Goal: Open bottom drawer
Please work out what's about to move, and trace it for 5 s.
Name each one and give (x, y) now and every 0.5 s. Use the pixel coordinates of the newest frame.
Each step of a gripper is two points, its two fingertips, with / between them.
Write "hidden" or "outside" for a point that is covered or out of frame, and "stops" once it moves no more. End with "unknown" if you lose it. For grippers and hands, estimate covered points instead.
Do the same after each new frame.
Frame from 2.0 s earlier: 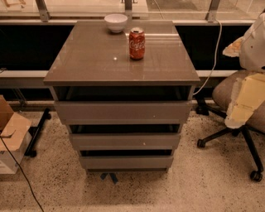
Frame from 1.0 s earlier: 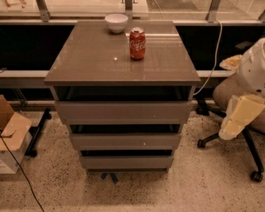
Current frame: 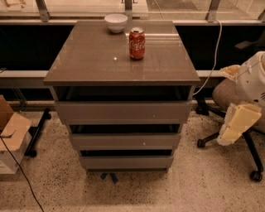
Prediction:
white gripper with yellow fingers: (221, 70)/(222, 143) (214, 80)/(216, 147) (207, 90)/(211, 151) (201, 99)/(204, 155) (195, 110)/(198, 162) (192, 122)/(192, 171) (189, 136)/(187, 180) (185, 140)/(181, 182) (178, 142)/(174, 181) (174, 145)/(168, 181) (170, 149)/(162, 182)

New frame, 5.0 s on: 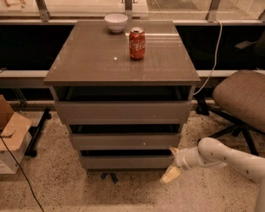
white gripper with yellow fingers: (170, 149)/(162, 182) (168, 151)/(159, 182) (166, 152)/(157, 183) (164, 153)/(155, 183) (164, 155)/(152, 183) (162, 153)/(151, 181) (160, 152)/(149, 179) (158, 152)/(147, 177) (158, 152)/(146, 175) (156, 154)/(146, 173) (152, 160)/(147, 171)

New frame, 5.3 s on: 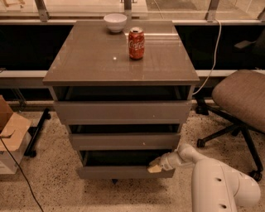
grey drawer: (126, 165) (126, 163) (126, 163) (126, 164) (126, 165) (126, 167) (126, 172) (126, 174) (126, 174) (126, 175) (125, 178)
white gripper with yellow fingers: (149, 164)/(148, 170) (150, 159)/(146, 170) (155, 155)/(146, 178) (157, 159)/(147, 186) (155, 163)/(148, 185) (153, 168)/(149, 180) (152, 176)/(149, 188) (155, 169)/(148, 193) (156, 171)/(148, 198) (156, 177)/(149, 203) (152, 190)/(149, 204)

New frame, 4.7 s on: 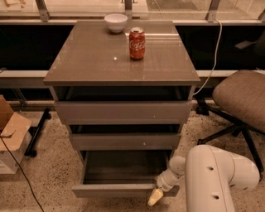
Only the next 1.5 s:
grey drawer: (126, 175) (125, 179) (125, 181) (125, 183)
white gripper with yellow fingers: (156, 178)/(149, 205) (152, 192)/(150, 204) (152, 195)/(150, 206) (152, 197)/(150, 209)

